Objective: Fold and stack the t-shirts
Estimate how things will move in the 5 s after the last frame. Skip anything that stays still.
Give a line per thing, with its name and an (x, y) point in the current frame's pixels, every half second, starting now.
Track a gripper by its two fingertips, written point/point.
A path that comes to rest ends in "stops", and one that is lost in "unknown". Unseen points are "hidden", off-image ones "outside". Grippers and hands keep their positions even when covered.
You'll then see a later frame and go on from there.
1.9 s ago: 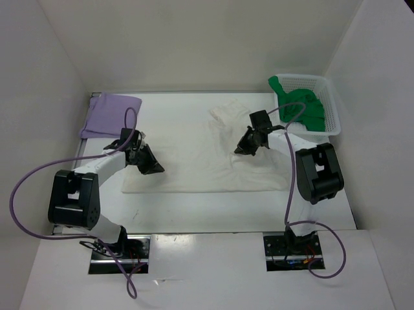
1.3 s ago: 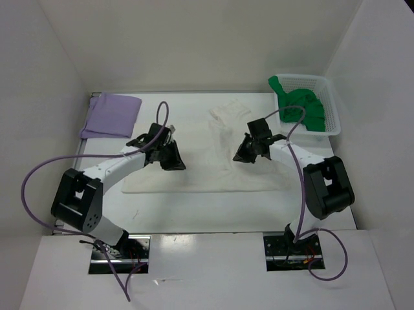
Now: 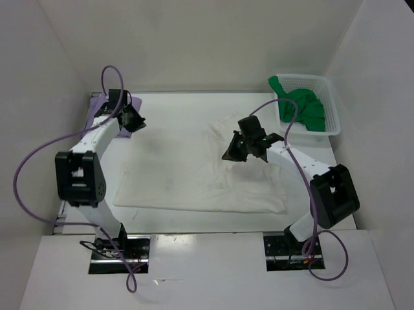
white t-shirt: (205, 172) (205, 172) (205, 172) (205, 172) (205, 172) (205, 172) (205, 172) (205, 172) (203, 171) (203, 176) (203, 181)
robot's left gripper: (144, 125)/(144, 125) (130, 127)/(134, 124) (132, 133)/(136, 130) (130, 134)/(134, 131) (134, 133)/(134, 133) (135, 130)/(135, 130) (136, 131)/(136, 131) (137, 130)/(137, 130) (136, 128)/(136, 128) (129, 143)/(129, 143) (121, 156)/(121, 156)
robot's right gripper: (223, 158)/(223, 158) (220, 158)/(220, 158) (220, 157)/(220, 157) (220, 149)/(220, 149) (233, 117)/(238, 120) (237, 110)/(244, 113) (233, 111)/(238, 112) (236, 112)/(236, 112) (258, 104)/(258, 104) (268, 141)/(268, 141) (276, 163)/(276, 163)

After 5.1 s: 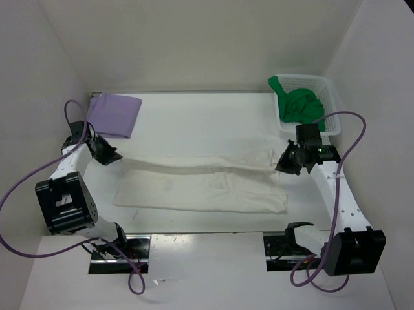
white t-shirt: (202, 183) (201, 183) (201, 183) (201, 183) (201, 183) (201, 183) (201, 183) (201, 183) (191, 175) (181, 167) (171, 149)
robot's left gripper: (121, 156)/(121, 156) (112, 161)/(114, 158) (138, 162)/(139, 161) (134, 173)/(134, 173) (143, 170)/(143, 169) (146, 167)/(146, 166) (169, 161)/(170, 160) (148, 171)/(149, 170) (144, 143)/(145, 141) (159, 145)/(160, 145) (161, 146)/(162, 145)
robot's right gripper: (276, 168)/(276, 168) (274, 182)/(279, 184) (243, 166)/(246, 168) (234, 166)/(242, 169) (236, 171)/(236, 171) (218, 190)/(223, 190) (239, 170)/(239, 170) (259, 169)/(259, 169) (252, 157)/(252, 157) (229, 175)/(229, 175) (199, 123)/(200, 123)

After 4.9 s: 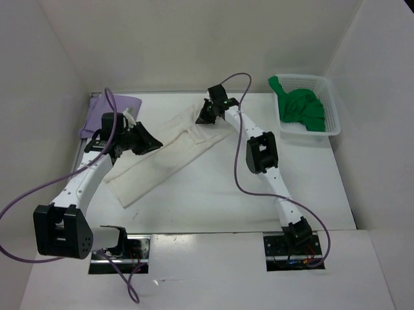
white t-shirt: (170, 150) (172, 147) (172, 147) (172, 147) (195, 148) (215, 153) (214, 152) (212, 151) (212, 151) (212, 151) (212, 156)
robot's left gripper: (161, 146)/(162, 144) (157, 146)/(157, 146) (155, 138)/(155, 138) (155, 142)/(155, 142) (155, 149)/(159, 147) (165, 180)/(173, 176) (178, 200)/(178, 200) (173, 205)/(181, 201) (173, 206)/(180, 203) (178, 211)/(182, 210) (178, 214)/(178, 214)
robot's right gripper: (196, 122)/(196, 122) (213, 121)/(213, 121) (196, 157)/(203, 160) (186, 160)/(191, 163) (216, 154)/(216, 154) (237, 147)/(245, 152) (214, 145)/(214, 145) (226, 161)/(236, 165) (231, 203)/(240, 208) (231, 212)/(235, 216) (227, 221)/(227, 221)

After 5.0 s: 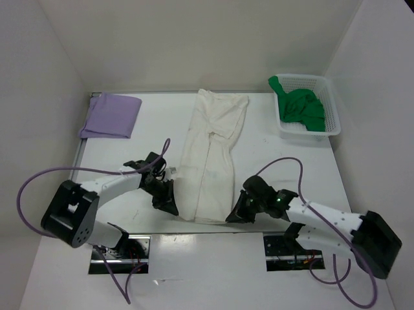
white t-shirt: (212, 156) (215, 152) (216, 142) (217, 140) (217, 139) (217, 139) (217, 139) (217, 141) (210, 160) (209, 156) (211, 139)
robot's left gripper: (178, 214)/(178, 214) (179, 198)/(179, 198) (189, 148)/(189, 148) (187, 137)/(191, 135) (193, 157)/(195, 156) (186, 179)/(190, 177) (180, 180)/(187, 175) (186, 175)/(186, 175) (175, 192)/(175, 192) (179, 144)/(179, 144) (186, 121)/(186, 121)
robot's right gripper: (227, 220)/(227, 220) (233, 208)/(233, 208) (243, 159)/(243, 159) (244, 145)/(244, 145) (224, 143)/(224, 143) (233, 179)/(233, 179) (235, 172)/(243, 177) (238, 182)/(238, 182) (235, 195)/(235, 195) (240, 150)/(240, 150) (240, 123)/(240, 123)

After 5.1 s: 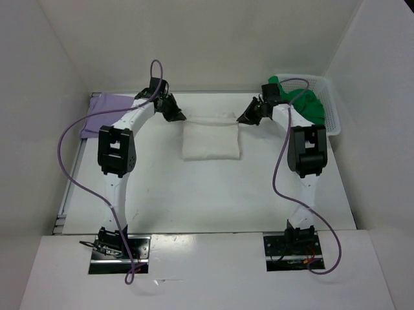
white t-shirt: (211, 136) (206, 135) (205, 135) (206, 135) (208, 134) (193, 116) (102, 117) stops
robot's left gripper: (185, 119)/(185, 119) (175, 117)/(180, 112) (185, 143)/(191, 138) (172, 146)/(183, 137) (185, 133)/(186, 132) (183, 99)/(183, 99) (102, 131)/(106, 114) (134, 124)/(140, 113) (196, 157)/(202, 154) (197, 160)/(204, 157) (198, 157)/(204, 153)
robot's right gripper: (238, 120)/(239, 121) (233, 116)/(233, 116) (228, 136)/(228, 136) (225, 139)/(227, 140) (226, 121)/(231, 125) (234, 131)/(240, 135) (233, 135)/(239, 138) (239, 121)/(239, 121) (293, 94)/(299, 101) (294, 98)/(300, 105) (294, 99)/(294, 99)

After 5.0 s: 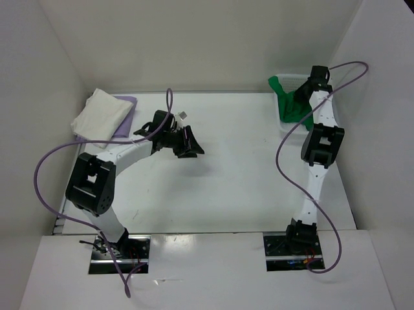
green t-shirt: (299, 107) (271, 107) (200, 113) (204, 185) (204, 184) (204, 184) (204, 184) (203, 185) (197, 185) (190, 177) (190, 173)
robot's left gripper: (198, 155)/(204, 152) (187, 137)/(193, 133) (137, 127)/(140, 118) (138, 136)/(144, 128) (223, 154)/(235, 158) (234, 169)/(244, 175) (242, 170)/(246, 174) (246, 171)/(246, 171) (201, 116)/(201, 116) (153, 122)/(153, 122) (156, 121)/(156, 121)
robot's right gripper: (294, 98)/(294, 98) (283, 56)/(283, 56) (242, 37)/(242, 37) (230, 136)/(238, 142) (265, 145)/(266, 146) (277, 135)/(279, 139) (274, 134)/(277, 139) (273, 134)/(276, 139) (260, 155)/(262, 157) (222, 188)/(233, 194) (217, 154)/(217, 154)

